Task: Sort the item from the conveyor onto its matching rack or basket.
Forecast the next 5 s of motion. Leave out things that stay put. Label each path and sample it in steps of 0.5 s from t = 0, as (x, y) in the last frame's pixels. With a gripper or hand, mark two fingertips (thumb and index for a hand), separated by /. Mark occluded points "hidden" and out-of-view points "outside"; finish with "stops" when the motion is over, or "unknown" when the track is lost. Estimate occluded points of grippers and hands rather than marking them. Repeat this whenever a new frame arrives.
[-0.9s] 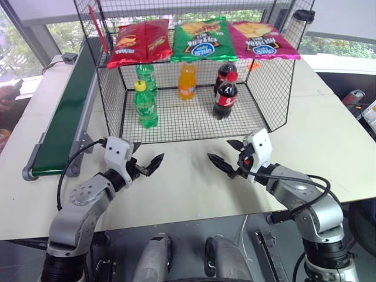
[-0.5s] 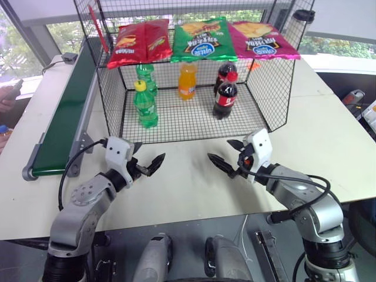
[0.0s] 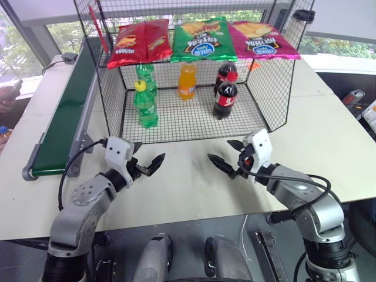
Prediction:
orange soda bottle with blue cap: (4, 138) (2, 137) (61, 62) (86, 35) (77, 46) (70, 61) (61, 82) (49, 104) (40, 124) (38, 136) (92, 125)
left gripper: (142, 143)/(165, 153) (142, 143)/(164, 153) (83, 135)/(112, 137) (49, 146)/(79, 142) (44, 144)/(75, 140) (43, 152)/(73, 150) (32, 147)/(65, 144) (28, 142)/(61, 139) (32, 140)/(65, 137) (39, 143)/(70, 139) (96, 130)/(121, 139)
right gripper: (207, 154)/(227, 140) (206, 153)/(225, 139) (196, 160)/(212, 139) (189, 156)/(202, 133) (183, 161)/(194, 135) (183, 163)/(194, 136) (183, 163)/(195, 136) (183, 162)/(195, 137) (184, 162)/(196, 137) (184, 163)/(197, 138) (183, 160)/(194, 134)
hand on the left: (2, 139)/(9, 137) outside (75, 11)/(86, 15) (78, 16)/(89, 21) (56, 18)/(70, 31) outside outside outside outside outside outside
hand on the right: (12, 88)/(19, 93) (13, 88)/(21, 93) (14, 87)/(21, 92) (15, 85)/(22, 90) (14, 86)/(20, 92) (7, 88)/(15, 93) (9, 88)/(16, 94) (9, 89)/(16, 96) (8, 89)/(15, 97) (10, 89)/(16, 97) (6, 90)/(14, 99)

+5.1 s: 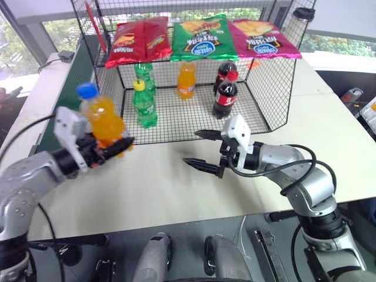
orange soda bottle with blue cap: (106, 122) (169, 141) (186, 144) (187, 143) (189, 142) (189, 145) (193, 140) (199, 112) (187, 108) (187, 105) (189, 105)
left gripper: (110, 126)/(134, 139) (176, 145)/(186, 167) (190, 145)/(199, 168) (190, 145)/(199, 168) (192, 140)/(203, 165) (180, 144)/(192, 172) (159, 128)/(170, 152) (155, 123)/(176, 140) (147, 119)/(171, 135) stops
right gripper: (183, 159)/(194, 133) (177, 157)/(189, 131) (175, 152)/(186, 126) (175, 147)/(186, 129) (176, 146)/(188, 129) (177, 146)/(188, 129) (182, 140)/(194, 125) (188, 109)/(203, 100) (177, 105)/(195, 95) (177, 103)/(196, 92) (178, 100)/(200, 87)
hand on the right: (5, 90)/(13, 99) (4, 89)/(12, 99) (4, 94)/(14, 102) (7, 89)/(15, 102) (8, 90)/(15, 102) (5, 96)/(13, 103) (8, 92)/(13, 103) (2, 92)/(9, 105) (3, 95)/(8, 105) (4, 95)/(8, 105) (5, 95)/(6, 109)

